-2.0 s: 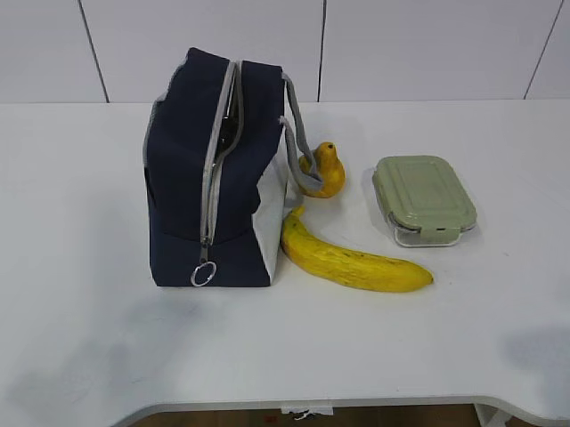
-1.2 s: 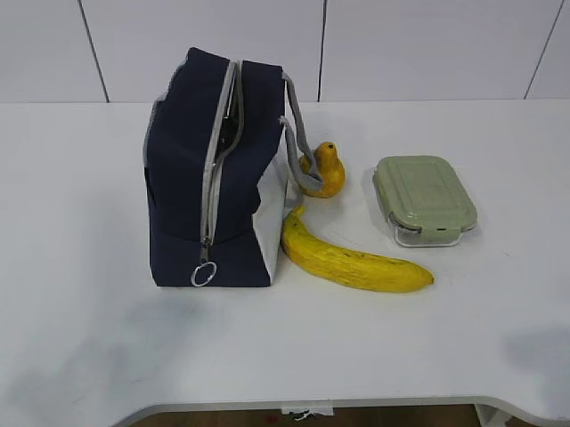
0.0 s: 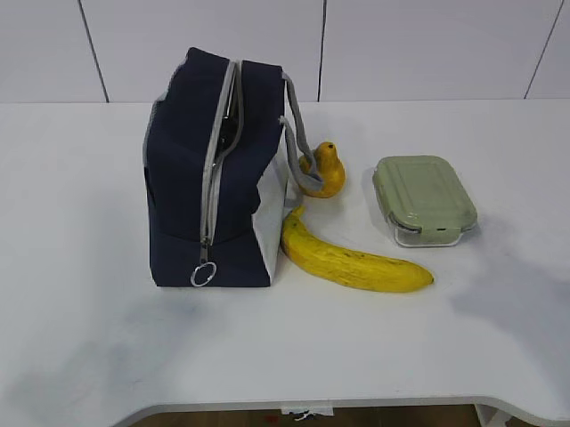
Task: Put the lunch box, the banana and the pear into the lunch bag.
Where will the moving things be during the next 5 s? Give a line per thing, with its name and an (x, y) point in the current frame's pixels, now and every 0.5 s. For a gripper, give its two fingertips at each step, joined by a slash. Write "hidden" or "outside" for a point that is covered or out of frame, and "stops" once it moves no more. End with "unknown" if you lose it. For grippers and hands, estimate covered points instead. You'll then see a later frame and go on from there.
robot's right gripper: outside outside outside outside (558, 170)/outside (542, 165)/(562, 187) (487, 182)/(508, 204) (458, 172)/(479, 194) (449, 183)/(470, 205) (443, 185)/(464, 207) (444, 184)/(461, 203)

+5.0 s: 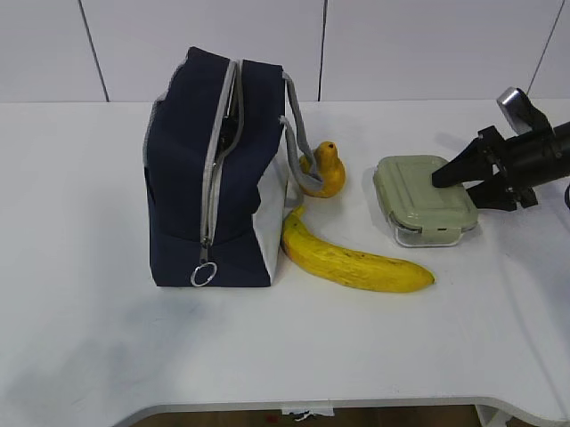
green-lidded lunch box: (425, 199) (422, 198) (423, 191) (433, 162) (444, 133) (411, 72) (313, 53) (274, 45) (269, 37) (262, 41) (261, 78)
robot's left gripper: outside outside outside outside outside outside (58, 118)/(83, 106) (147, 103)/(166, 87) (170, 123)/(182, 115) (172, 115)/(173, 114) (170, 117)/(171, 117)
robot's right gripper: (444, 184)/(461, 203) (444, 184)/(457, 199) (444, 184)/(456, 199) (452, 170)/(466, 187) (469, 112)/(483, 131) (436, 58)/(448, 80) (334, 32)/(347, 56) (308, 15)/(324, 40) (312, 7)/(327, 33) (294, 8)/(310, 33) (295, 75)/(312, 94)

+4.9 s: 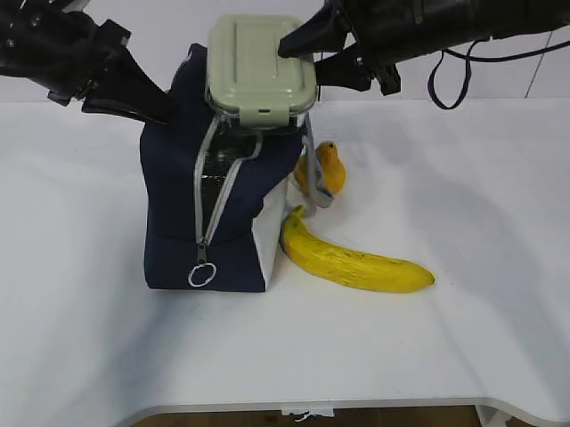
green-lidded lunch box: (261, 73) (259, 106) (230, 127) (221, 160) (218, 172) (216, 179) (212, 186) (211, 195) (210, 199) stops
navy zippered lunch bag: (216, 173) (218, 172) (218, 171) (213, 179) (212, 183) stops
robot's left gripper: (170, 117)/(171, 116) (166, 109)/(168, 109) (168, 106)/(169, 106) (157, 126)/(158, 126) (155, 149)/(156, 149) (156, 153)/(157, 152) (156, 153)/(157, 153) (156, 154)/(157, 153) (154, 156)/(155, 155) (151, 159)/(152, 159) (147, 162)/(148, 162)
robot's right gripper: (292, 59)/(309, 80) (300, 99)/(318, 113) (247, 105)/(268, 119) (244, 142)/(263, 156) (246, 150)/(265, 164) (246, 156)/(265, 170) (238, 162)/(263, 180) (247, 154)/(276, 165) (266, 140)/(295, 144) (314, 163)/(343, 159) (367, 212)/(396, 200)

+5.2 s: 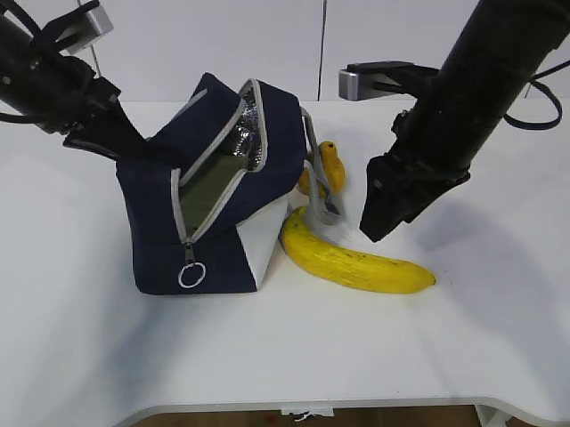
yellow banana: (351, 262) (351, 262) (351, 262) (351, 262) (351, 263) (353, 269) (359, 289) (371, 295) (400, 268) (441, 222) (377, 103)
robot's left gripper: (147, 162)/(148, 162) (145, 164)/(146, 164) (143, 165)/(144, 165) (139, 168)/(140, 168) (139, 168)/(140, 168) (139, 168)/(140, 168) (138, 168)/(139, 168) (138, 168)/(139, 168) (138, 168)/(139, 168) (145, 166)/(146, 166) (166, 132)/(167, 131)
robot's right gripper: (374, 231)/(401, 215) (361, 234)/(387, 211) (351, 250)/(374, 225) (344, 264)/(362, 234) (342, 267)/(359, 240) (346, 278)/(358, 259) (355, 297)/(363, 284) (359, 302)/(370, 291) (379, 287)/(394, 277) (420, 223)/(439, 212) (357, 82)/(380, 79)

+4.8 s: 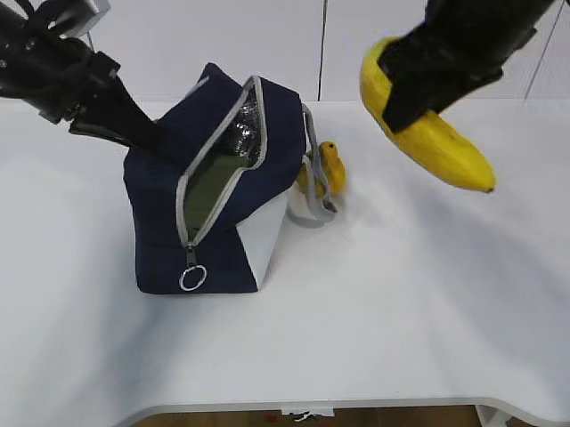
green-lidded lunch box: (208, 201) (221, 198) (226, 196) (234, 191) (230, 192) (209, 198) (202, 201) stops
yellow banana: (419, 127) (289, 52) (238, 96) (241, 132) (231, 170) (221, 165) stops
navy zippered lunch bag: (211, 182) (226, 170) (231, 167) (240, 160) (235, 163) (213, 176) (205, 181) stops
robot's left gripper: (156, 146)/(157, 146) (181, 109)/(182, 108) (183, 104)/(184, 103) (185, 87)/(186, 86) (181, 96)/(182, 95) (145, 136)/(146, 136) (129, 144)/(130, 144) stops
robot's right gripper: (399, 125)/(421, 117) (276, 21)/(298, 32) (236, 78)/(255, 91) (239, 106)/(258, 117) (236, 104)/(267, 117) (303, 95)/(338, 95) (356, 97)/(392, 95) (331, 115)/(364, 117) (324, 134)/(355, 136) (321, 150)/(351, 152) (325, 150)/(347, 151)

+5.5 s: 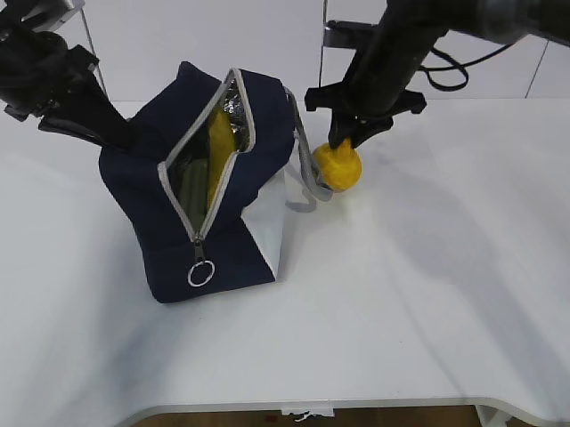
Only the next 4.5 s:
yellow banana: (220, 161) (220, 161) (221, 160) (223, 162) (226, 161) (226, 157) (226, 156) (234, 155) (277, 142) (304, 131)
yellow pear: (338, 165) (299, 100) (261, 35) (229, 105) (205, 140) (203, 137) (204, 132) (217, 133) (267, 135) (288, 134)
navy zippered lunch bag: (204, 181) (206, 180) (208, 178) (215, 168) (215, 167) (212, 168) (212, 169) (221, 166) (267, 158) (292, 159)
robot's left gripper: (126, 145)/(127, 145) (126, 145)/(127, 145) (136, 131)/(137, 131) (150, 106)/(151, 105) (150, 106)/(151, 105) (145, 112)/(146, 111) (145, 112)/(146, 112) (153, 118)/(154, 117) (222, 91)/(223, 90) (240, 93)/(241, 92)
robot's right gripper: (343, 138)/(359, 138) (347, 61)/(364, 61) (283, 0)/(301, 7) (254, 74)/(271, 80) (223, 101)/(258, 113) (279, 96)/(317, 96) (279, 123)/(316, 122) (294, 124)/(295, 124) (334, 82)/(335, 82) (352, 71)/(353, 71)

